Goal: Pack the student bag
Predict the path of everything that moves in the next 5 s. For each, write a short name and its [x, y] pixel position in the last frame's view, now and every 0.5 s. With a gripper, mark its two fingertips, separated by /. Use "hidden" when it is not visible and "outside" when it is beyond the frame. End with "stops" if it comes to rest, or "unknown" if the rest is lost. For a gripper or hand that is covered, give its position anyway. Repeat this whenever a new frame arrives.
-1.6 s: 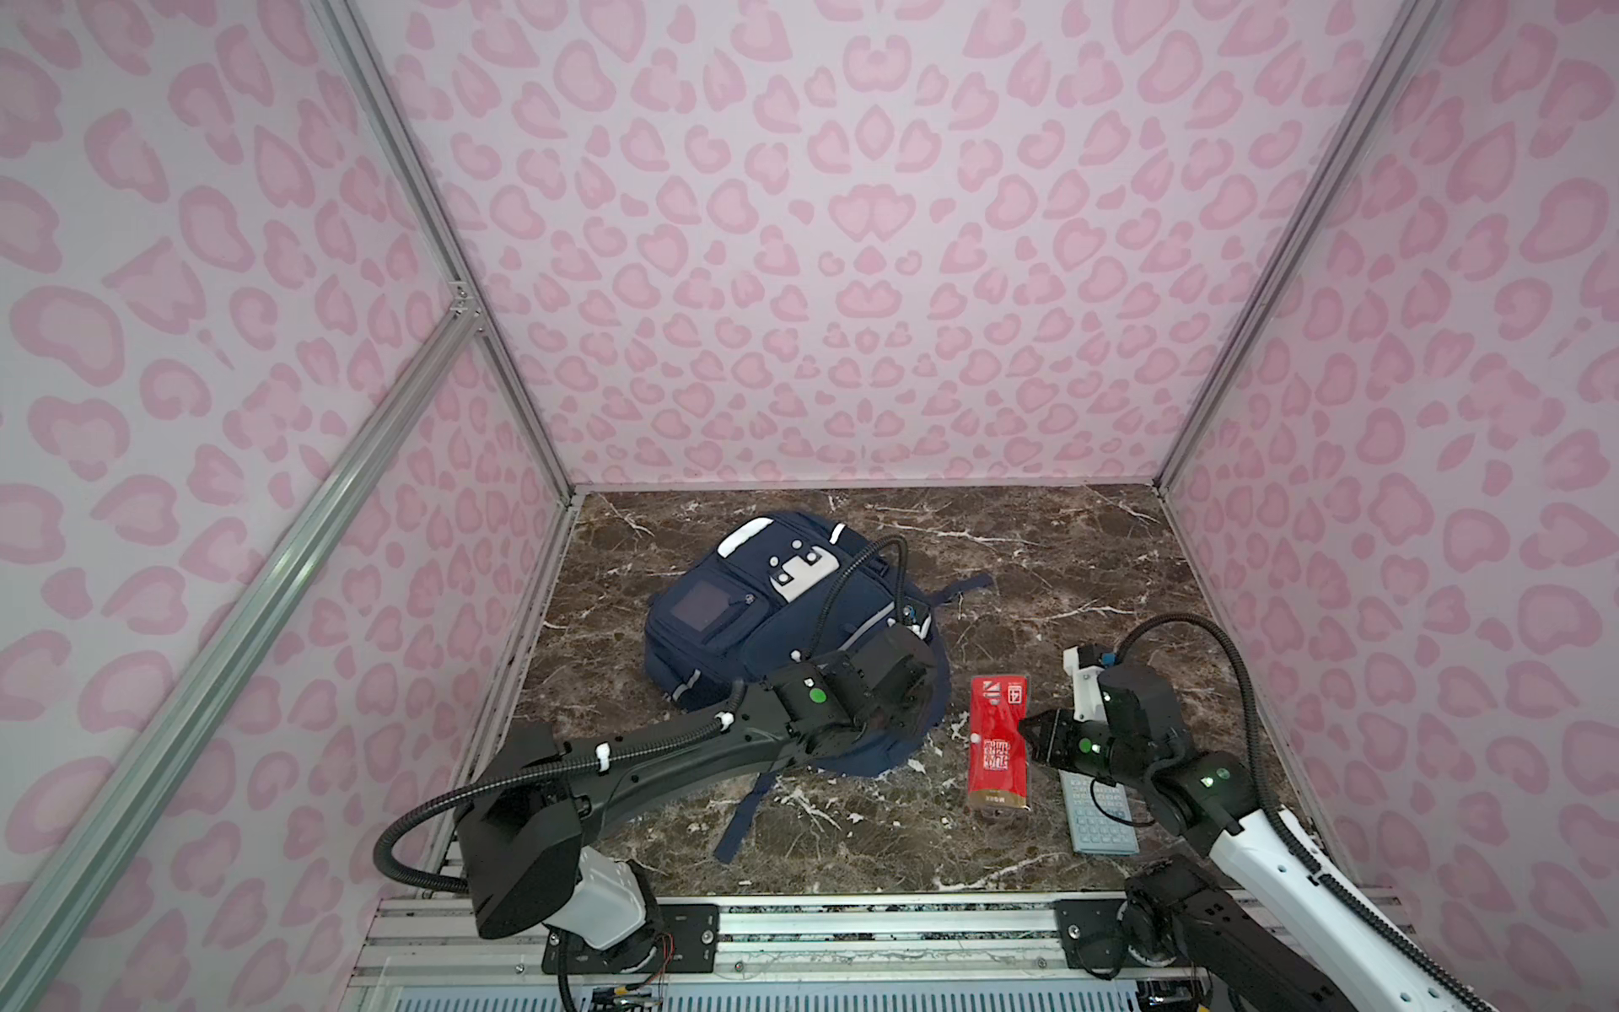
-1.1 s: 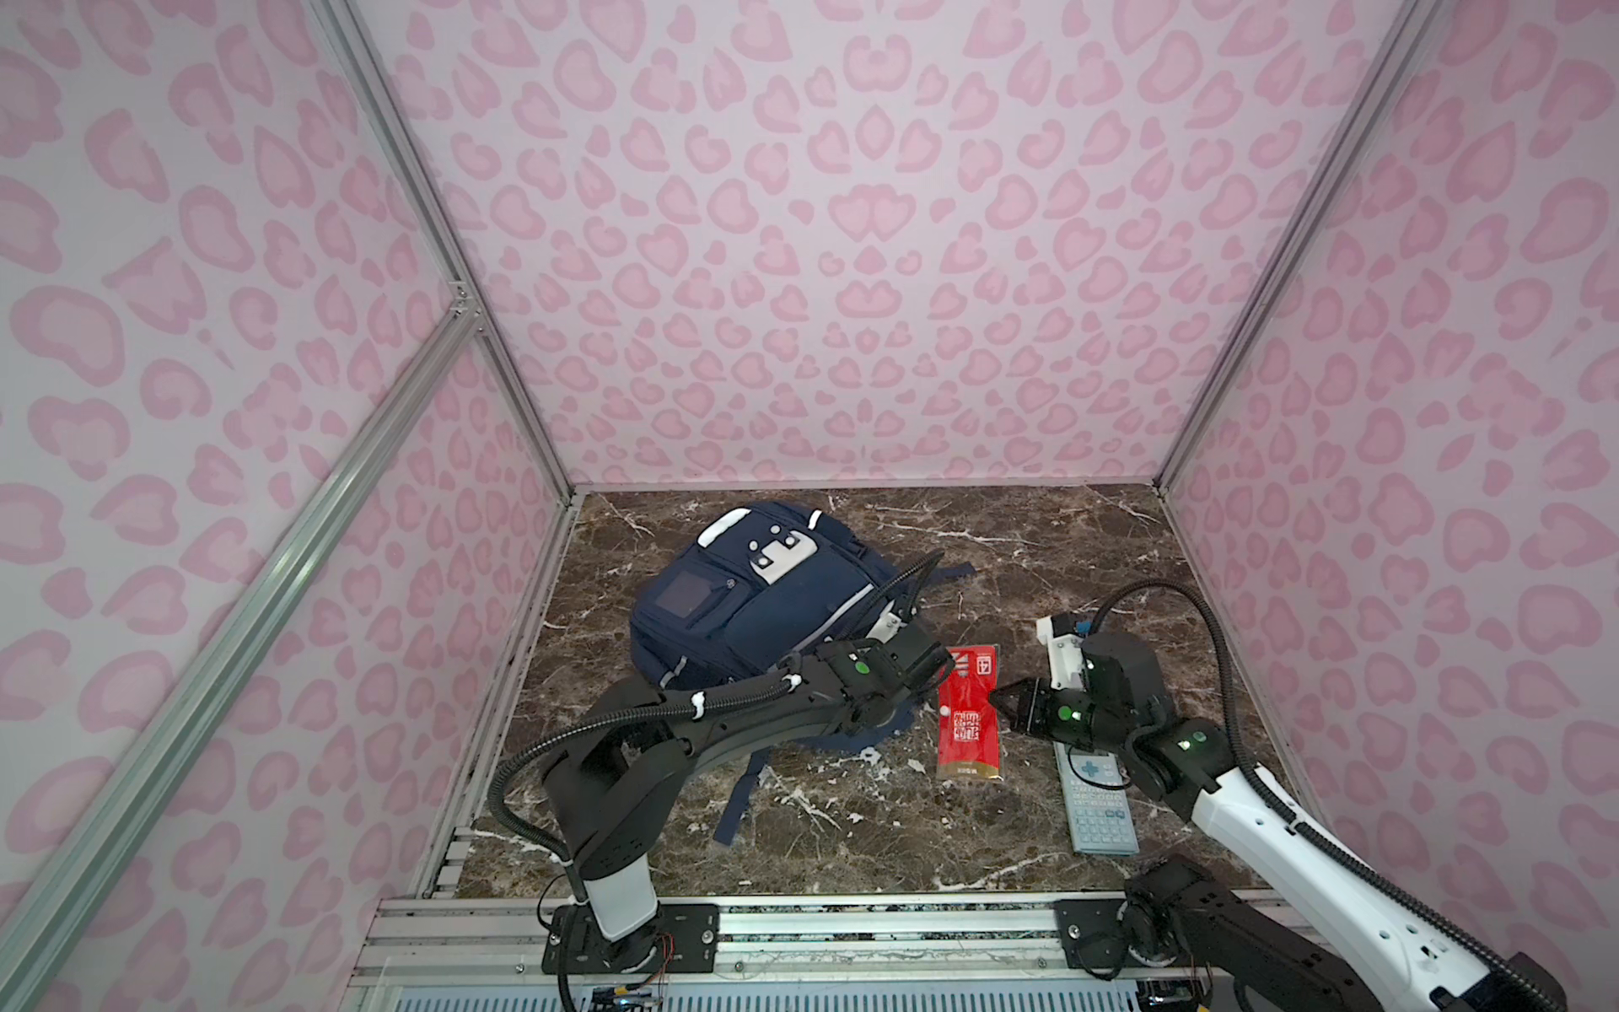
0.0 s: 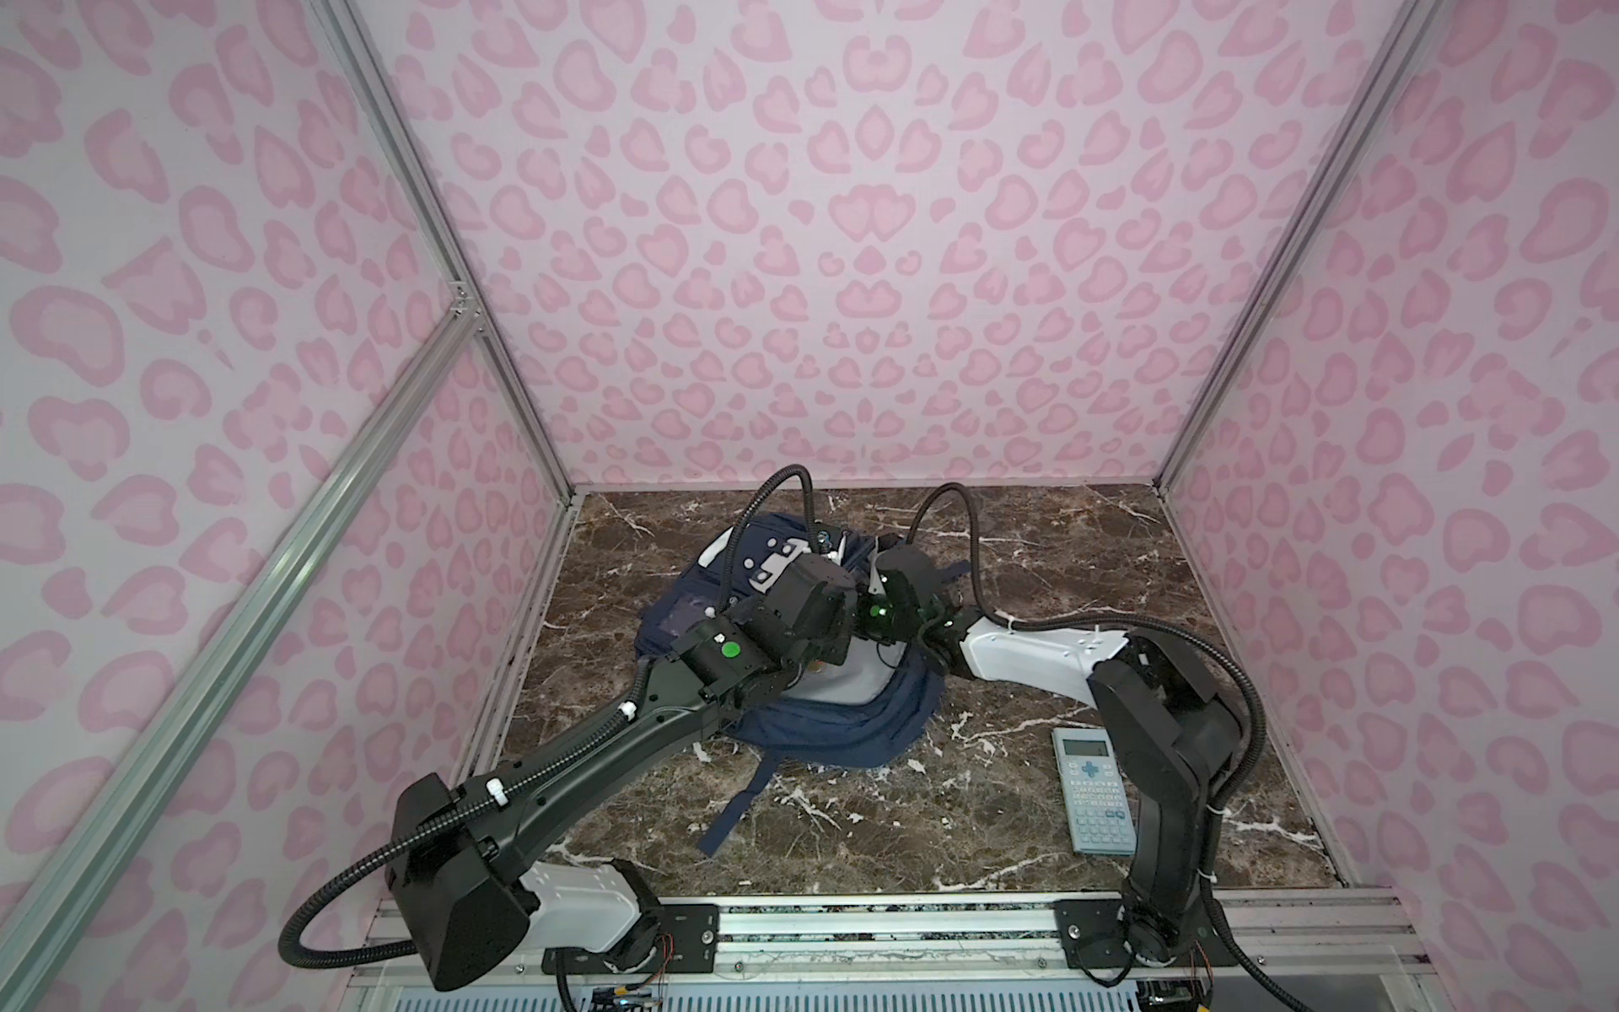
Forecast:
robot's left gripper: [823, 602]/[825, 602] [832, 624]/[834, 624] [823, 627]/[859, 627] [715, 684]/[753, 661] [714, 694]/[726, 682] [721, 685]/[722, 683] [725, 692]/[726, 691] stops
robot's right gripper: [821, 606]/[821, 606] [822, 621]/[845, 634] [879, 651]/[902, 658] [785, 747]/[827, 729] [729, 728]/[755, 716] [722, 697]/[748, 687] [740, 701]/[745, 699] [747, 715]/[760, 711] [752, 718]/[758, 716] [757, 730]/[765, 727] [783, 731]/[784, 731]

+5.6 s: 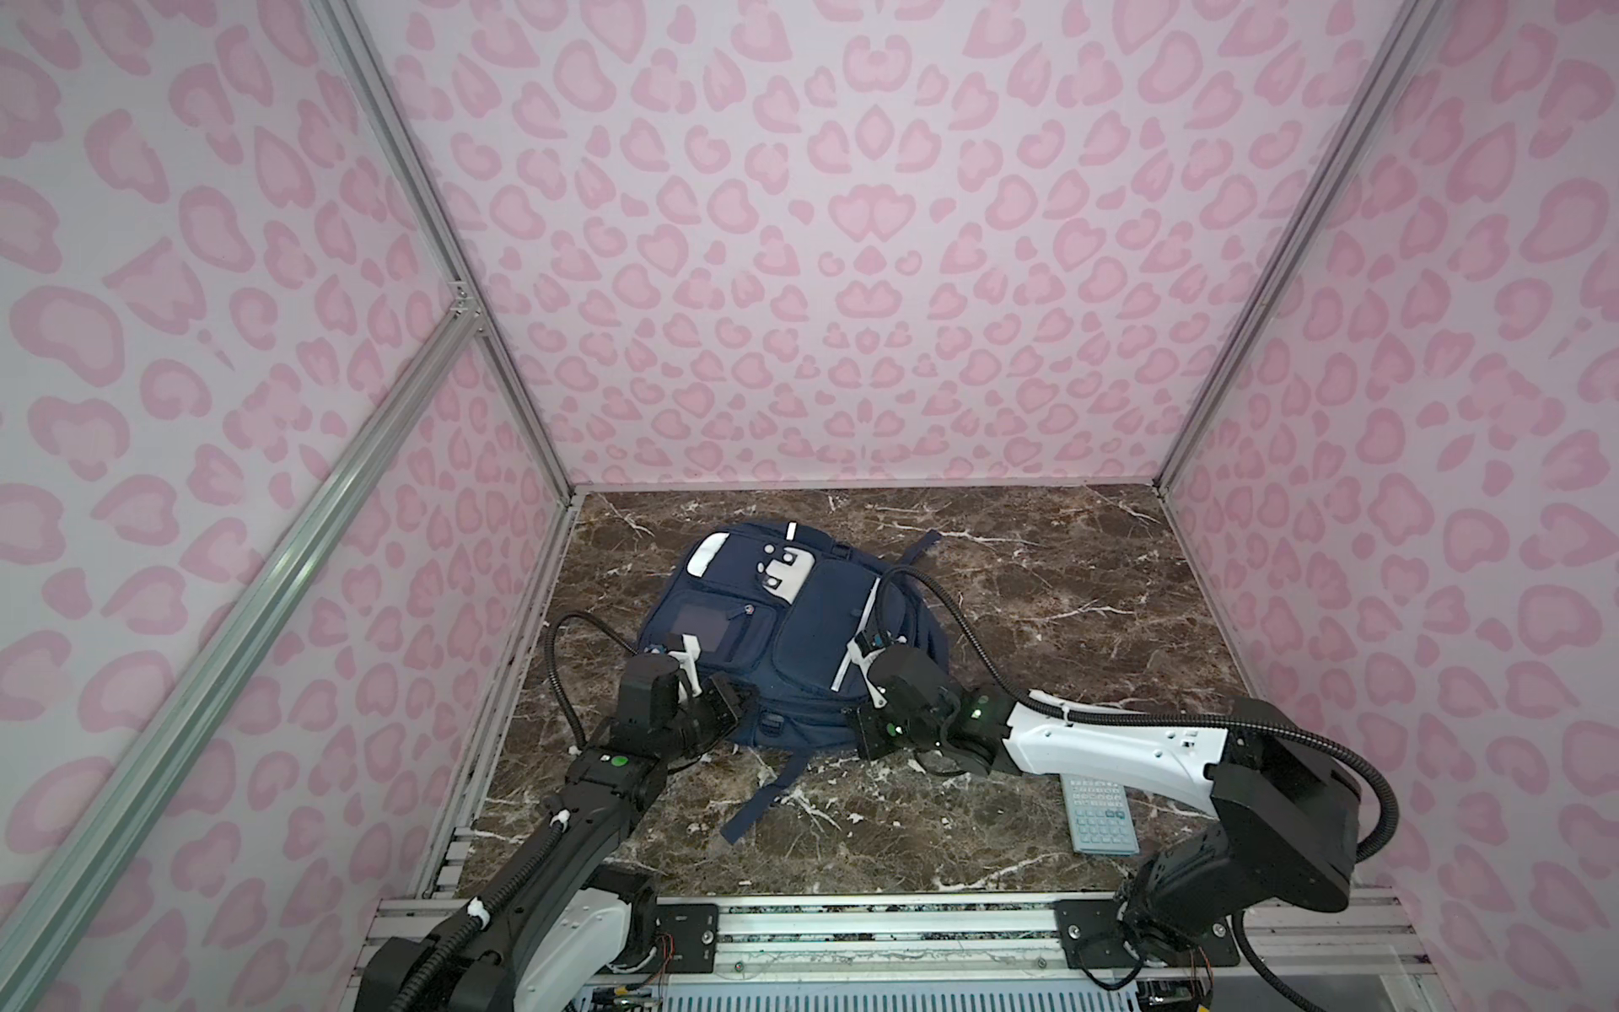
navy blue backpack: [789, 638] [788, 635] [797, 636] [820, 641] [825, 643] [829, 646] [835, 647] [847, 643] [856, 641] [848, 643] [840, 645]
robot's left gripper: [749, 693]/[750, 692] [751, 694]/[752, 693] [727, 656]/[743, 641] [742, 679]/[770, 657] [796, 701]/[799, 699] [771, 700]/[773, 698] [746, 652]/[757, 643] [744, 681]/[771, 660] [787, 685]/[788, 683] [776, 691]/[778, 690] [763, 689]/[766, 687]
robot's right gripper: [853, 718]/[853, 718] [922, 704]/[922, 704] [895, 717]/[896, 716] [834, 727]/[834, 726] [826, 734]/[827, 734] [925, 696]/[926, 696] [894, 730]/[895, 730] [807, 729]/[808, 729] [826, 731]/[827, 730] [922, 691]/[923, 691] [906, 689]/[955, 659]

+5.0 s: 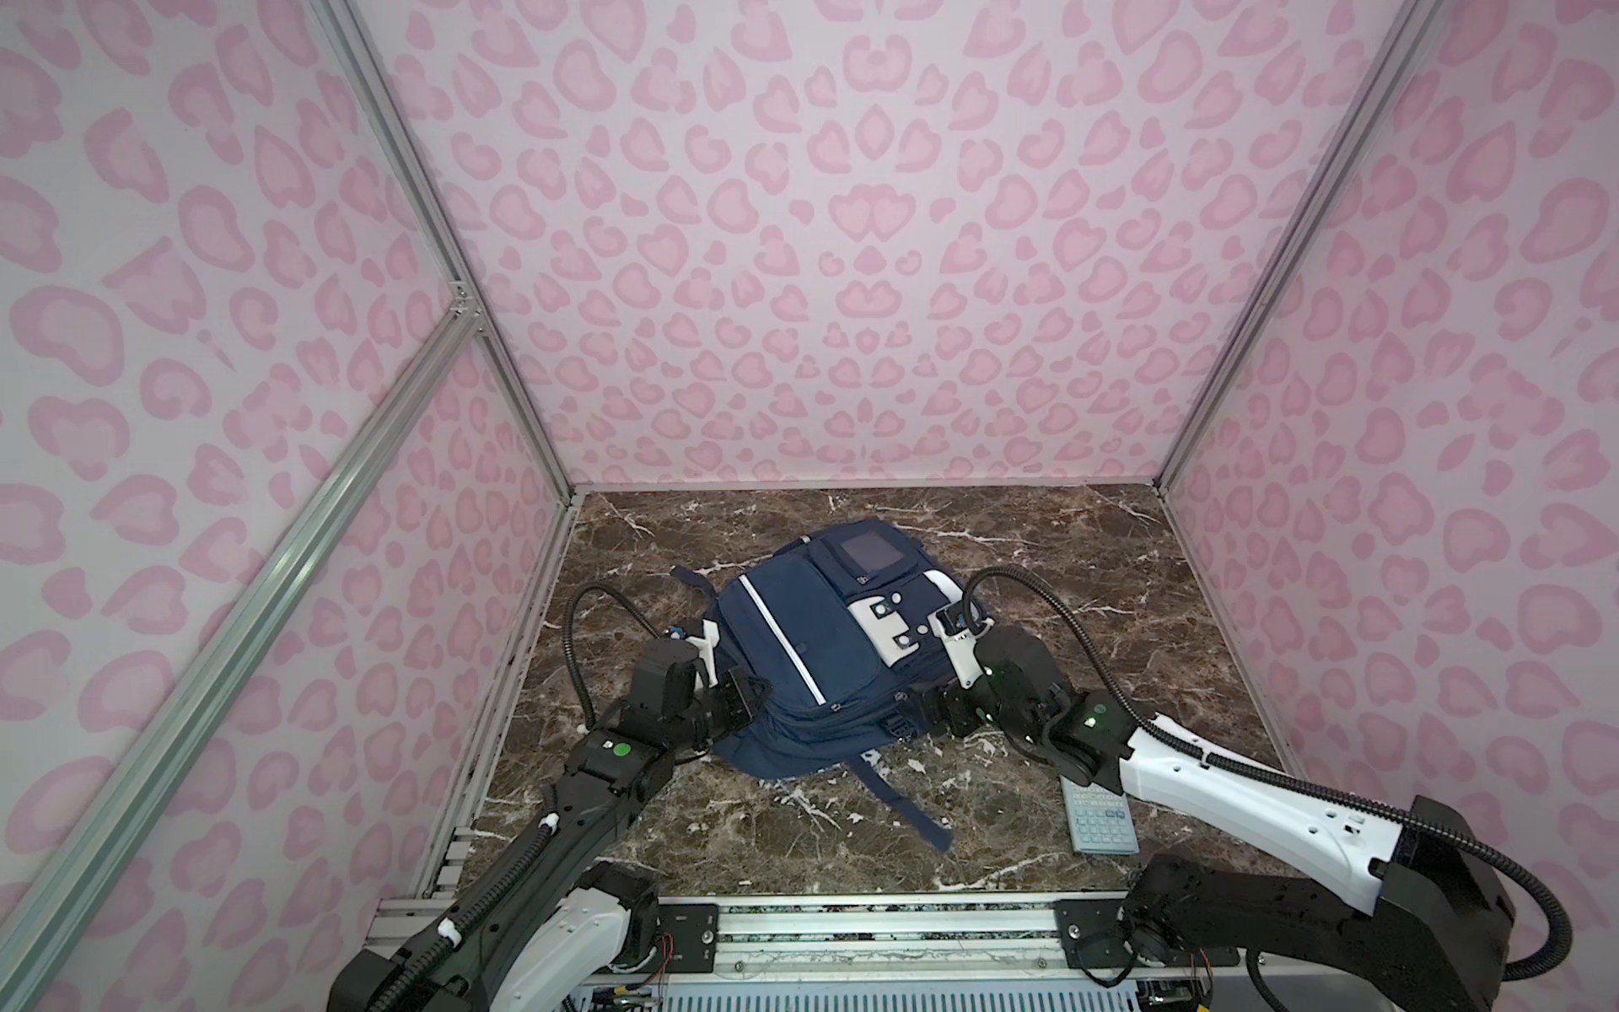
robot's left gripper: [763, 689]/[766, 687] [733, 686]/[743, 679] [735, 688]/[743, 683] [737, 683]/[744, 678] [750, 662]/[758, 657] [761, 666]/[790, 659] [804, 692]/[824, 688] [799, 683]/[805, 681] [786, 678]/[788, 678] [792, 698]/[794, 698] [836, 722]/[837, 721]
robot's right gripper: [906, 689]/[956, 659] [838, 683]/[853, 636] [832, 707]/[835, 663] [834, 691]/[835, 677] [837, 686]/[837, 685] [838, 680]/[838, 680] [840, 681]/[840, 680] [838, 676]/[838, 675] [841, 674]/[841, 674] [866, 669]/[869, 662] [841, 703]/[853, 667]

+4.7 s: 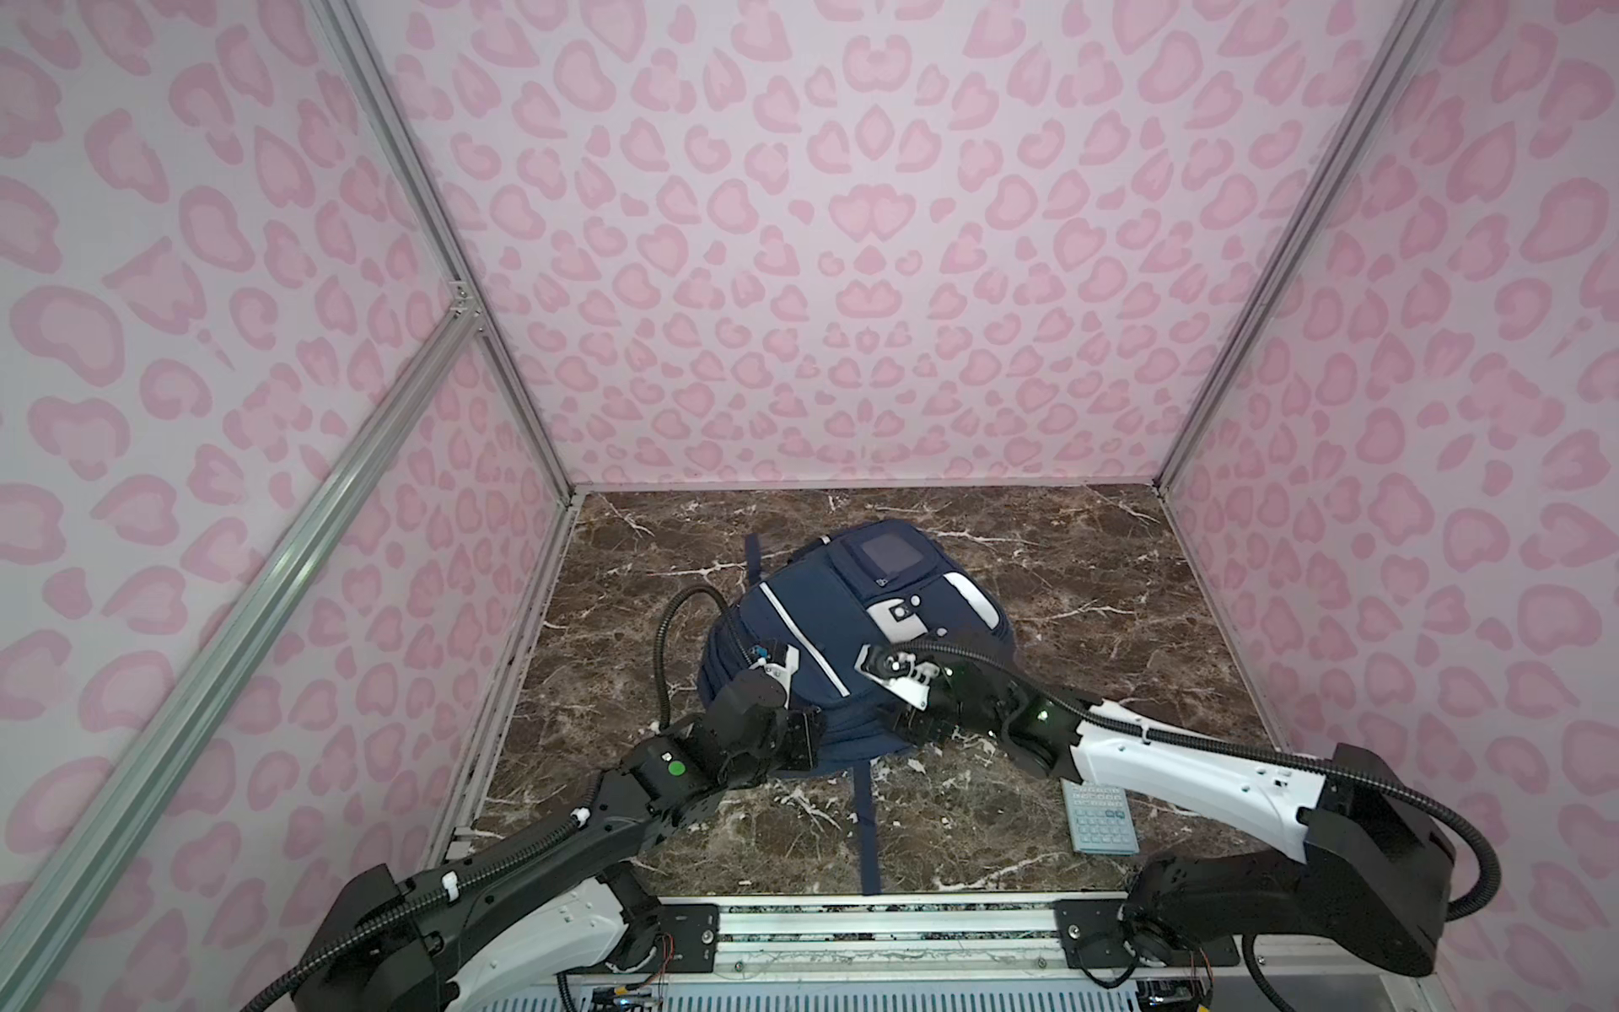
navy blue backpack: [853, 645] [855, 648] [857, 657] [833, 663] [838, 666] [840, 667] [839, 669] [822, 665] stops
robot's left gripper: [820, 722]/[822, 722] [831, 721]/[833, 721] [763, 683]/[764, 683] [802, 726]/[804, 726] [831, 725]/[833, 725] [800, 716]/[801, 715] [791, 703]/[793, 702] [837, 744]/[839, 744] [812, 741]/[837, 739] [817, 695]/[868, 706] [853, 679]/[904, 706]
robot's right gripper: [873, 705]/[896, 651] [836, 706]/[838, 694] [862, 687]/[863, 684] [920, 643]/[937, 618] [849, 716]/[857, 689] [848, 711]/[849, 709] [883, 667]/[883, 665] [914, 635]/[926, 618] [943, 648]/[988, 615] [1016, 677]/[1086, 681] [1058, 719]/[1126, 739]

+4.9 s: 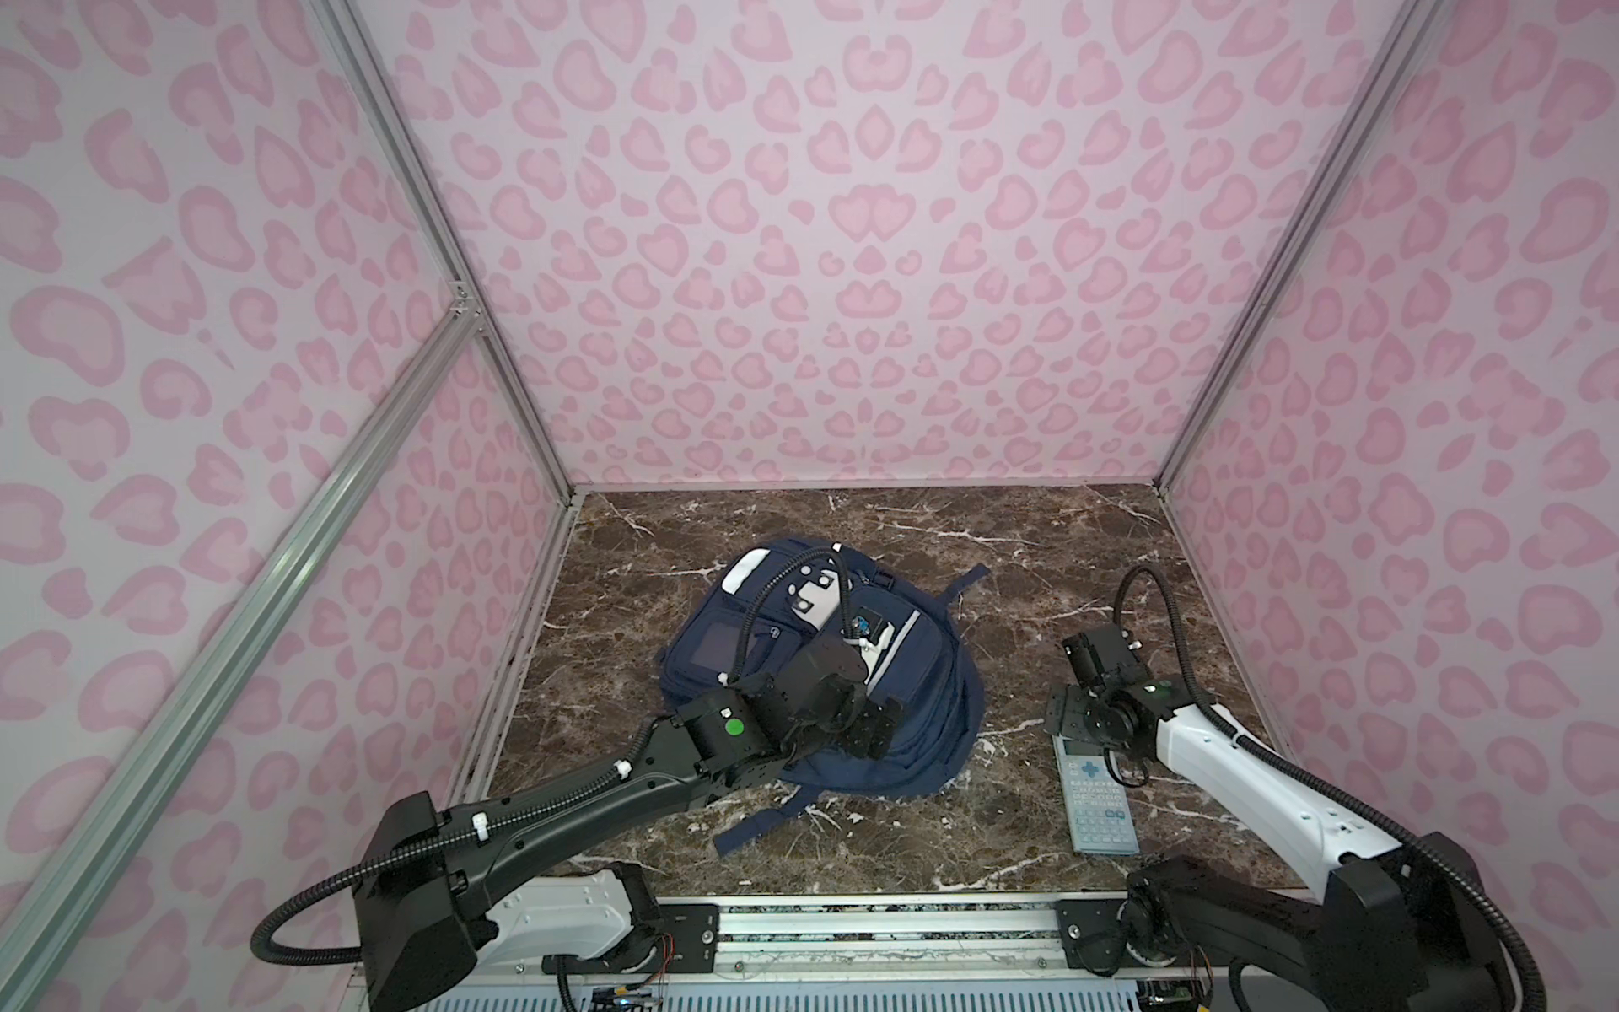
light blue calculator: [1095, 789] [1083, 792] [1044, 740] [1022, 711] [1024, 713] [1027, 716] [980, 693] [933, 670] [915, 665] [885, 662] hidden
robot's left gripper: [851, 679]/[902, 705] [848, 677]/[898, 705] [840, 673]/[892, 696] [841, 671]/[894, 693] [856, 656]/[905, 685] [875, 663]/[920, 698] [890, 660]/[892, 661] [889, 640]/[891, 640] stops
robot's right gripper: [1057, 711]/[1126, 730] [1044, 749]/[1105, 770] [1023, 729]/[1072, 743] [983, 692]/[1043, 700] [994, 714]/[1045, 719] [996, 717]/[1047, 721] [998, 717]/[1049, 721] [920, 671]/[969, 670] [874, 664]/[924, 670] [877, 683]/[904, 688] [872, 671]/[899, 675]

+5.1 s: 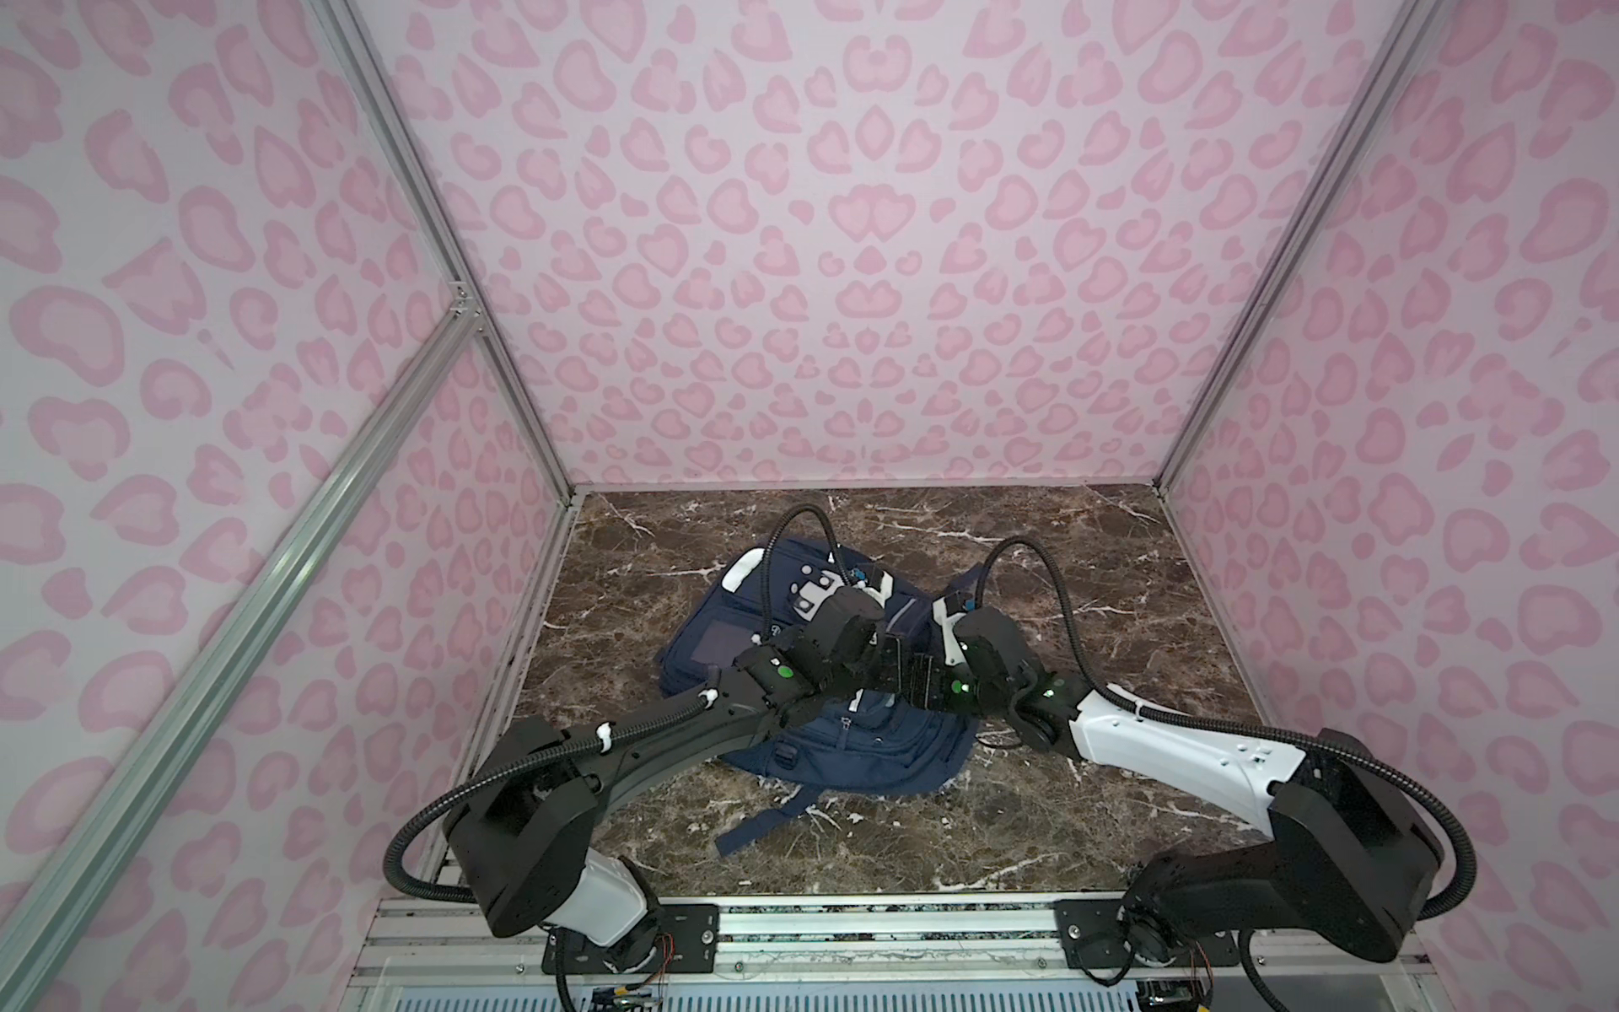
navy blue backpack: [820, 665] [820, 665] [820, 665] [820, 665] [820, 665] [822, 660] [845, 654] stops
robot's left gripper: [902, 648]/[904, 648] [887, 655]/[932, 658] [790, 694]/[826, 689] [798, 697]/[813, 694] [801, 695]/[803, 695] [808, 694]/[810, 694] [802, 660]/[808, 658] [796, 685]/[824, 677] [820, 711]/[843, 706] [834, 702]/[836, 702] [812, 697]/[815, 695]
robot's right gripper: [888, 675]/[914, 678] [933, 683]/[965, 685] [851, 747]/[879, 738] [832, 743]/[846, 739] [861, 742]/[861, 742] [932, 697]/[932, 697] [913, 732]/[913, 732] [875, 736]/[875, 736] [886, 734]/[886, 734] [900, 729]/[900, 729] [969, 694]/[969, 694]

